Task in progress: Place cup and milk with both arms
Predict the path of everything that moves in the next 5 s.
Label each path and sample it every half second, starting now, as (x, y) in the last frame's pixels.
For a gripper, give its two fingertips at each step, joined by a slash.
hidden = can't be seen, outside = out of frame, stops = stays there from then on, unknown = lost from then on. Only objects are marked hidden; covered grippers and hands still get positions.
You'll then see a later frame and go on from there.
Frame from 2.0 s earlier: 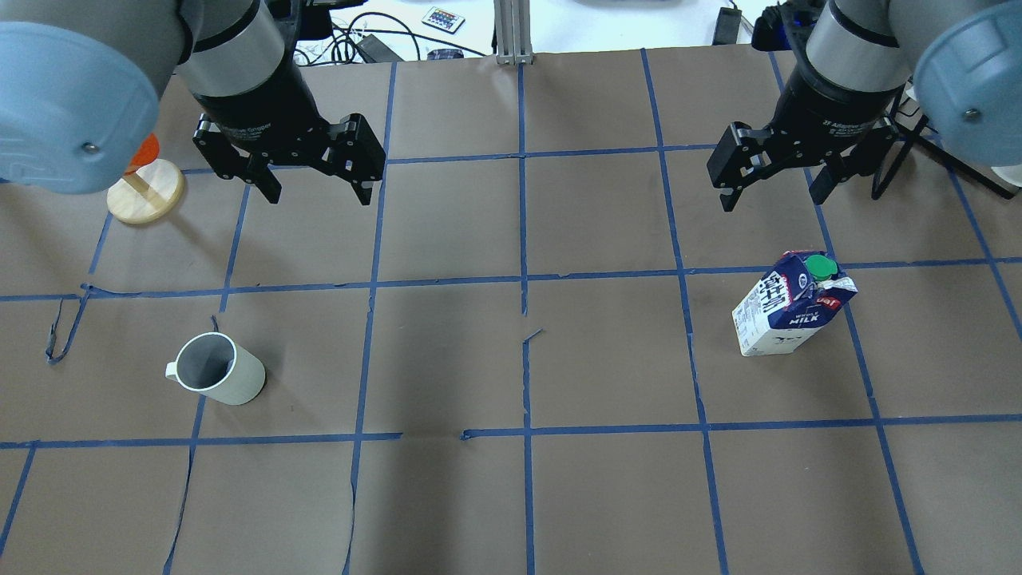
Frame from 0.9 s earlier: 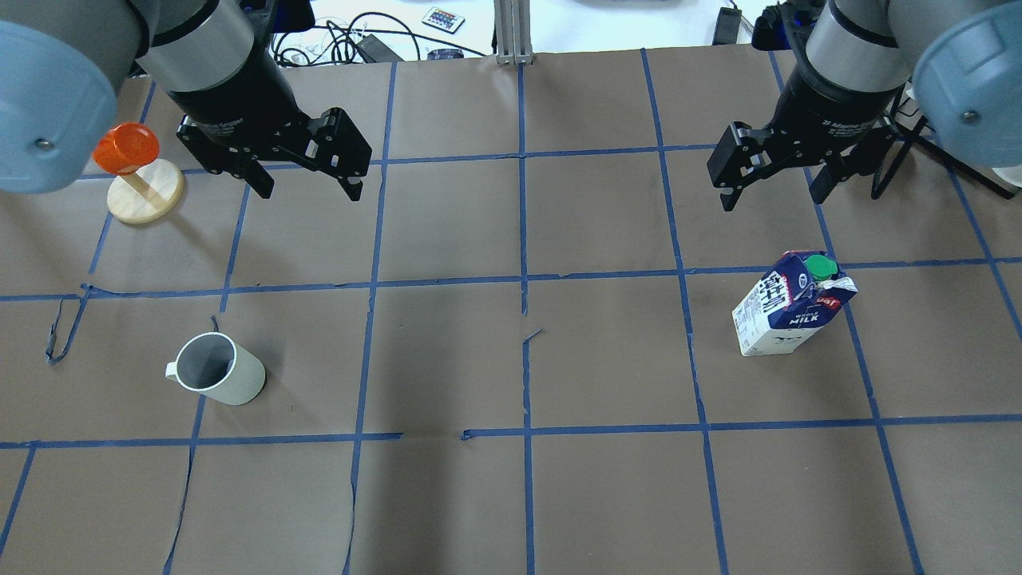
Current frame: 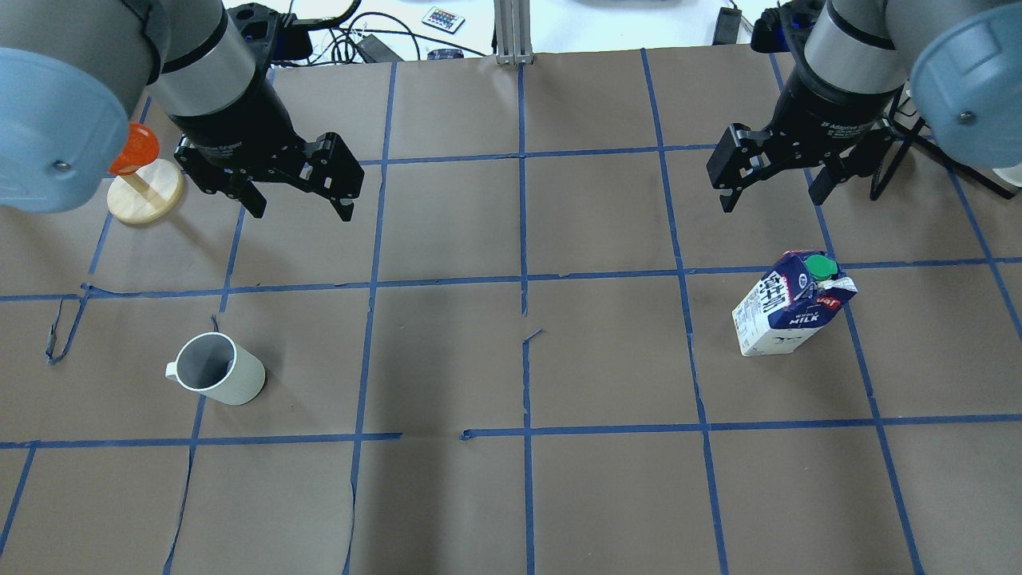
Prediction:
robot's left gripper: (262, 213)/(342, 215) (245, 212)/(326, 212) (226, 191)/(308, 189) (229, 192)/(311, 190) (223, 193)/(306, 191) (217, 191)/(300, 189) (219, 272)/(291, 266) (211, 346)/(272, 343) (223, 358)/(274, 358) (243, 364)/(250, 364) (250, 357)/(253, 357)
robot's right gripper: (727, 205)/(809, 200) (727, 207)/(809, 201) (726, 207)/(807, 201) (727, 209)/(810, 204) (728, 217)/(811, 212) (730, 222)/(813, 216) (753, 217)/(833, 205) (767, 235)/(844, 224) (786, 255)/(855, 243) (789, 270)/(859, 261) (781, 270)/(839, 265)

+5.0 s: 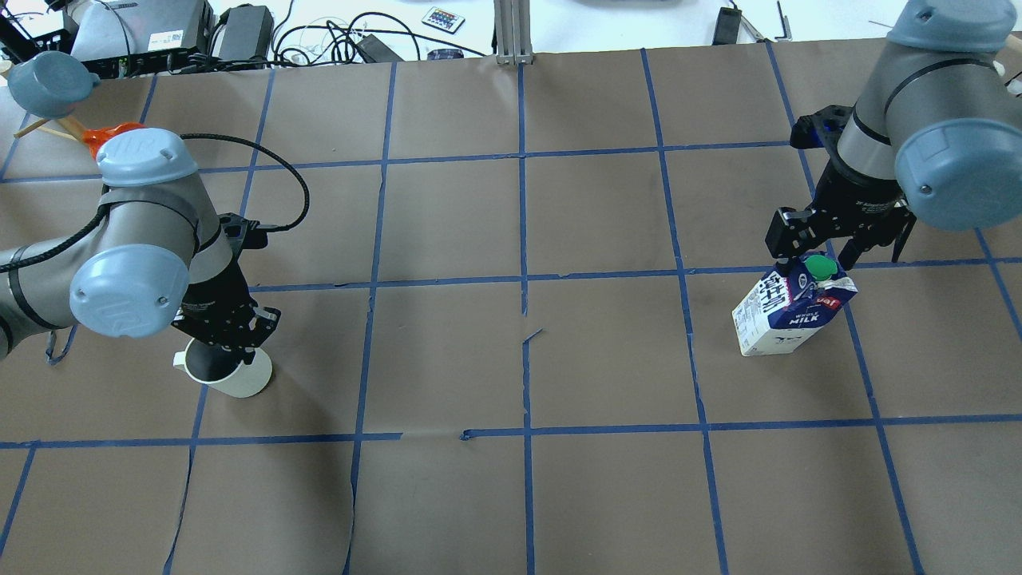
white mug: (227, 363) (278, 328) (356, 307) (435, 336) (498, 362) (510, 367) (519, 370) stops
blue and white milk carton with green cap: (790, 305) (792, 305) (795, 304) (794, 279) (791, 261) (764, 267) (728, 278) (672, 299) (631, 330) (609, 335) (598, 330)
robot's left gripper: (253, 356)/(255, 356) (295, 325)/(298, 326) (389, 304)/(392, 304) (492, 330)/(494, 330) (534, 360)/(536, 360) (539, 366)/(548, 365) (496, 312)/(557, 305) (392, 248)/(469, 242) (277, 215)/(357, 208) (235, 203)/(315, 199) (232, 186)/(311, 185)
robot's right gripper: (781, 270)/(837, 266) (792, 274)/(822, 272) (797, 271)/(823, 270) (799, 235)/(826, 235) (792, 224)/(819, 224) (774, 227)/(801, 228) (735, 236)/(762, 237) (668, 262)/(696, 262) (617, 298)/(644, 298) (597, 302)/(623, 304) (590, 298)/(616, 300)

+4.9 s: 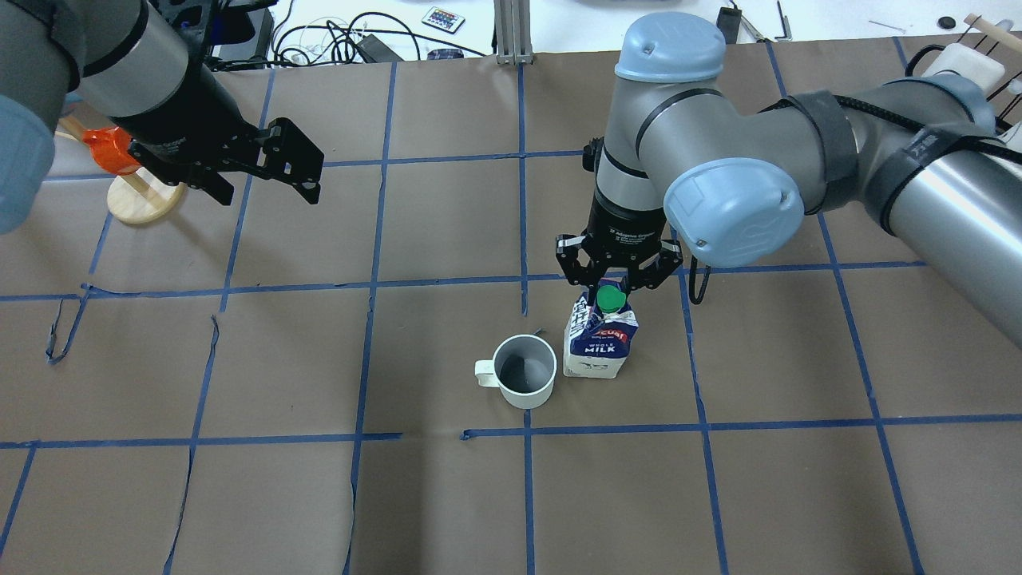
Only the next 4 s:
robot's left gripper: (233, 189)/(312, 187) (225, 184)/(306, 183) (213, 187)/(296, 187) (212, 193)/(295, 193) (210, 204)/(294, 202) stops
robot's right gripper: (591, 298)/(616, 300) (588, 296)/(614, 298) (581, 301)/(607, 303) (577, 301)/(621, 303) (597, 251)/(662, 250) (697, 190)/(781, 192) (750, 177)/(842, 172) (743, 195)/(834, 188) (742, 199)/(835, 190)

